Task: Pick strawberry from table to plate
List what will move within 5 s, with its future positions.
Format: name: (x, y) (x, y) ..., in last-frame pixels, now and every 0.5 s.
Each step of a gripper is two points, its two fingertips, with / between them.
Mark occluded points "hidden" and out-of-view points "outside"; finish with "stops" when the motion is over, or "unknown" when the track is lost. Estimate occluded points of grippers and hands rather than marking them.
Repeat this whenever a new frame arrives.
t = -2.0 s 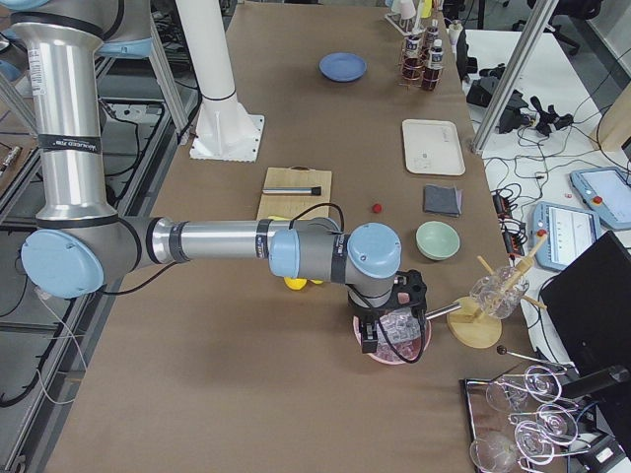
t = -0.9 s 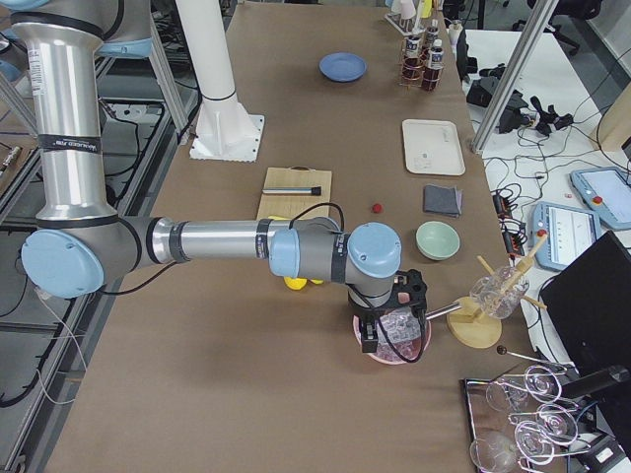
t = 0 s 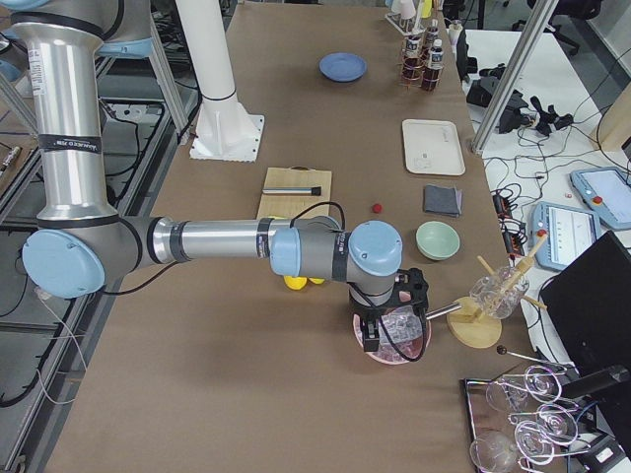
robot's left gripper: outside outside outside outside outside outside outside outside outside outside/(373, 8) (378, 15)/(373, 22)
robot's right gripper: (364, 305)/(368, 343) (363, 306)/(366, 344) (355, 309)/(357, 347) (360, 308)/(363, 346) (363, 310)/(366, 349) (363, 311)/(366, 350) (364, 314)/(366, 354) (367, 313)/(370, 353) (374, 303)/(378, 342) (377, 268)/(384, 304) (380, 240)/(389, 272)

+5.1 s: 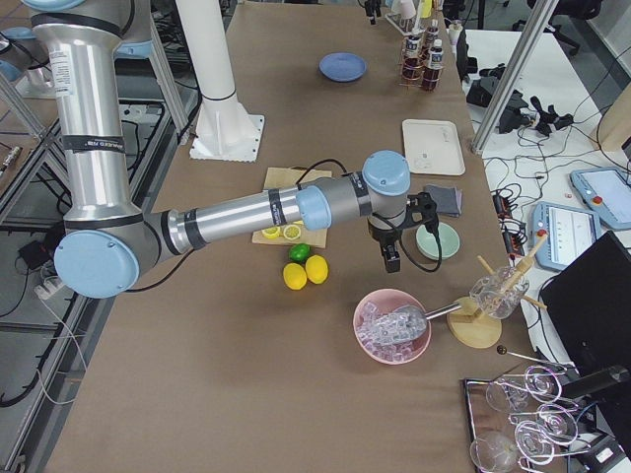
blue plate: (342, 67) (342, 67) (342, 67) (342, 67) (341, 69) (342, 76) (347, 89) (350, 103) (340, 121) (329, 138) (329, 142)
robot's left gripper: (377, 18)/(372, 26) (365, 36)/(361, 42) (353, 48)/(349, 53) (348, 54)/(344, 58) (344, 60)/(344, 60) (343, 61)/(343, 61) (351, 70)/(351, 71) (348, 93)/(348, 93) (331, 115)/(331, 115) (326, 126)/(326, 126) (328, 126)/(328, 126)
robot's right gripper: (382, 236)/(390, 267) (384, 221)/(389, 251) (387, 214)/(390, 243) (386, 213)/(390, 242) (387, 214)/(389, 243) (386, 217)/(388, 246) (386, 217)/(388, 246) (387, 215)/(388, 244) (388, 204)/(389, 231) (387, 200)/(388, 226) (386, 196)/(386, 222)

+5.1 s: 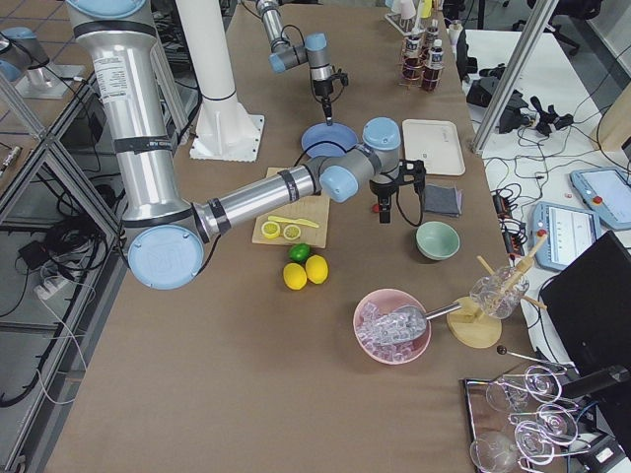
robot's left gripper: (329, 125)/(329, 126) (342, 111)/(344, 116) (362, 90)/(365, 96) (383, 64)/(382, 72) (387, 54)/(386, 64) (386, 54)/(384, 64) (385, 54)/(384, 64) (383, 54)/(382, 64) (384, 50)/(382, 59) (383, 26)/(380, 35) (374, 8)/(370, 17)
robot's right gripper: (385, 195)/(385, 221) (381, 196)/(381, 220) (378, 191)/(379, 215) (376, 186)/(378, 207) (374, 191)/(377, 211) (374, 197)/(378, 217) (373, 196)/(377, 215) (375, 202)/(377, 211) (384, 185)/(385, 191) (375, 153)/(376, 159) (354, 132)/(355, 138)

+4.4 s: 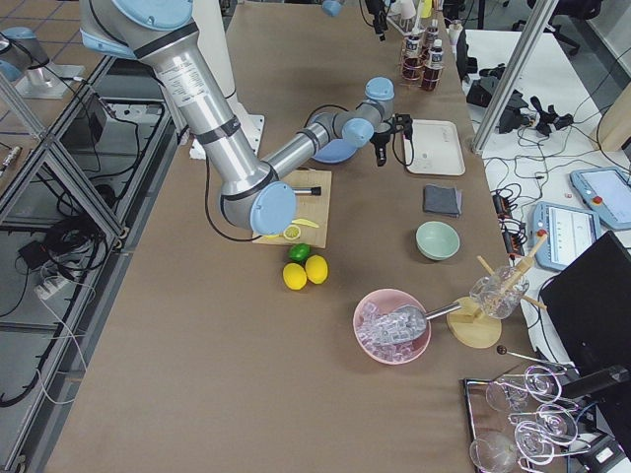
robot's left gripper: (384, 30)/(381, 40) (376, 10)/(372, 20) (368, 1)/(363, 11) (367, 1)/(362, 11) (367, 1)/(362, 11) (367, 1)/(362, 11) (367, 1)/(362, 11) stops
robot's right gripper: (378, 158)/(379, 165) (359, 135)/(360, 141) (338, 131)/(338, 136) (332, 138)/(332, 144) (331, 141)/(332, 148) (337, 129)/(337, 145) (353, 140)/(354, 157) (370, 184)/(374, 205) (365, 260)/(371, 289) (351, 292)/(355, 326) (345, 302)/(347, 337)

